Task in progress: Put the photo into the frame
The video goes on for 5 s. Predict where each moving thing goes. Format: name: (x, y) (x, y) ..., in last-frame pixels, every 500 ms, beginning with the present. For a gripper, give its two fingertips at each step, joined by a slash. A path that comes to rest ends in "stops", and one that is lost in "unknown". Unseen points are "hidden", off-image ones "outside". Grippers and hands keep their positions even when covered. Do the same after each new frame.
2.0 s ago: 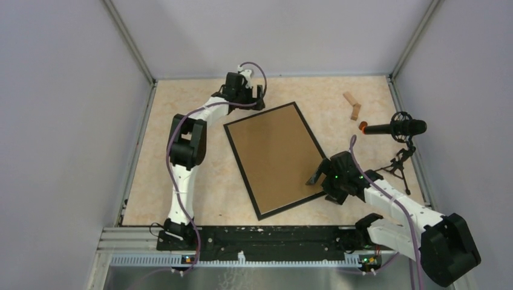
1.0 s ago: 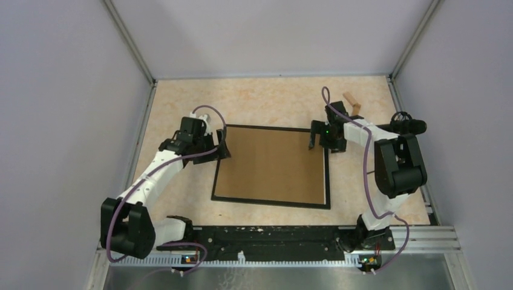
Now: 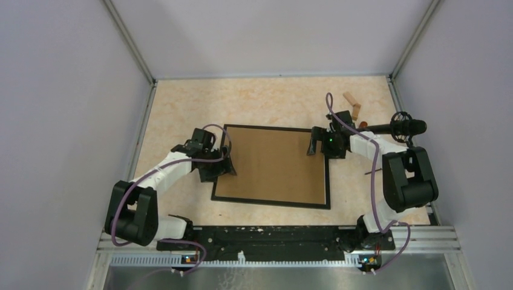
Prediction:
black picture frame with brown backing: (273, 165) (263, 167) stops
robot's left gripper: (218, 180)/(236, 174) (225, 176)/(242, 169) (230, 162)/(247, 155) (238, 162)/(256, 157) (272, 173)/(286, 169) (269, 172)/(282, 168) (269, 172)/(282, 168) (269, 172)/(282, 168) (269, 173)/(282, 168) (266, 172)/(280, 168) (212, 154)/(228, 151)
robot's right gripper: (307, 154)/(327, 157) (300, 158)/(318, 162) (307, 165)/(327, 168) (306, 165)/(323, 169) (315, 180)/(324, 182) (317, 195)/(322, 196) (316, 192)/(320, 193) (314, 192)/(319, 193) (315, 193)/(321, 194) (303, 178)/(319, 180) (316, 158)/(327, 160)

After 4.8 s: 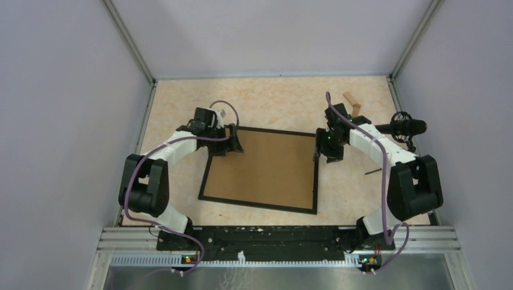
black picture frame with brown backing: (263, 167) (263, 167) (263, 167) (263, 167) (263, 167) (262, 167) (262, 166) (261, 166) (261, 166) (262, 165) (264, 155)
robot's left gripper: (227, 155)/(244, 151) (201, 157)/(212, 156) (205, 158)/(211, 157) (206, 158)/(210, 157) (208, 158)/(210, 157) (208, 157)/(209, 157) (208, 157)/(209, 157) (206, 168)/(226, 161) (234, 214)/(245, 197) (238, 202)/(243, 194) (220, 163)/(223, 161)
robot's right gripper: (315, 159)/(326, 161) (317, 159)/(324, 160) (317, 158)/(321, 159) (319, 157)/(324, 158) (316, 157)/(321, 158) (314, 157)/(319, 158) (301, 152)/(318, 149) (290, 118)/(309, 111) (285, 128)/(298, 120) (287, 134)/(297, 130) (302, 153)/(311, 153)

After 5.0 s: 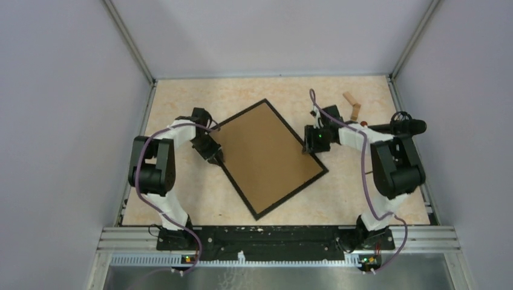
black picture frame with brown backing: (264, 155) (269, 152) (275, 149) stops
robot's left gripper: (221, 164)/(224, 161) (226, 140)/(229, 139) (236, 136)/(239, 135) (222, 157)/(232, 154) (227, 173)/(235, 170) (233, 170)/(241, 168) (236, 168)/(239, 167) stops
robot's right gripper: (302, 152)/(311, 152) (295, 173)/(307, 175) (303, 165)/(318, 167) (319, 164)/(331, 166) (319, 162)/(328, 164) (322, 162)/(331, 163) (325, 163)/(331, 164) (321, 165)/(327, 165) (318, 165)/(327, 166) (308, 160)/(323, 160) (315, 131)/(322, 132)

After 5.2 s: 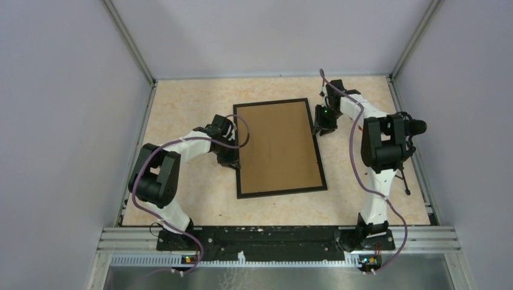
robot's right gripper: (314, 134)/(320, 135) (314, 135)/(319, 136) (315, 136)/(319, 137) (313, 137)/(318, 138) (303, 136)/(317, 136) (316, 109)/(322, 110) (310, 113)/(315, 114) (308, 115)/(313, 117) (306, 114)/(311, 114) (299, 111)/(312, 108) (295, 125)/(312, 123)

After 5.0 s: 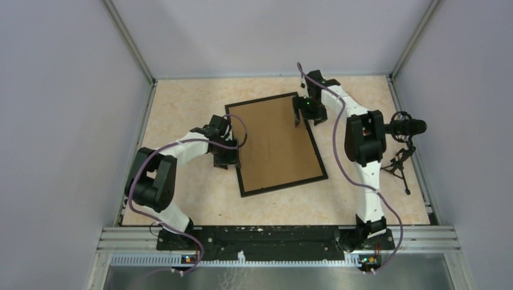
robot's left gripper: (229, 168)/(240, 167) (229, 165)/(242, 163) (229, 155)/(237, 153) (230, 155)/(232, 155) (229, 155)/(231, 155) (229, 155)/(231, 155) (230, 155)/(232, 155) (230, 154)/(232, 154) (229, 154)/(231, 154) (220, 163)/(235, 162) (253, 209)/(268, 200)
robot's right gripper: (296, 126)/(313, 125) (309, 127)/(320, 128) (310, 156)/(314, 156) (311, 124)/(319, 126) (309, 122)/(315, 122) (306, 120)/(311, 121) (305, 117)/(310, 118) (298, 111)/(304, 109) (290, 109)/(304, 96) (298, 117)/(317, 113) (303, 149)/(314, 149)

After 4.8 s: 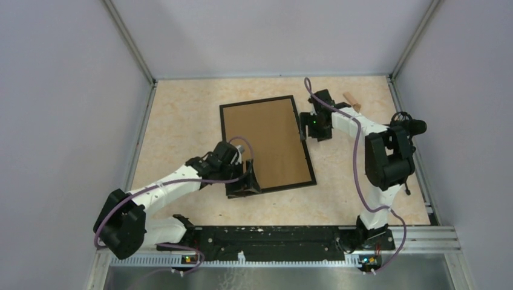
robot's left gripper: (246, 194)/(261, 190) (254, 206)/(266, 195) (242, 192)/(251, 179) (208, 171)/(222, 159) (232, 188)/(243, 178) (230, 178)/(239, 170) (210, 153)/(217, 149) (209, 153)/(215, 150) stops
robot's right gripper: (302, 140)/(317, 140) (305, 150)/(310, 150) (300, 178)/(302, 178) (296, 141)/(314, 143) (308, 120)/(327, 122) (311, 132)/(327, 133) (306, 166)/(322, 168) (318, 158)/(325, 159) (320, 161)/(324, 161) (317, 162)/(321, 162) (306, 160)/(319, 159)

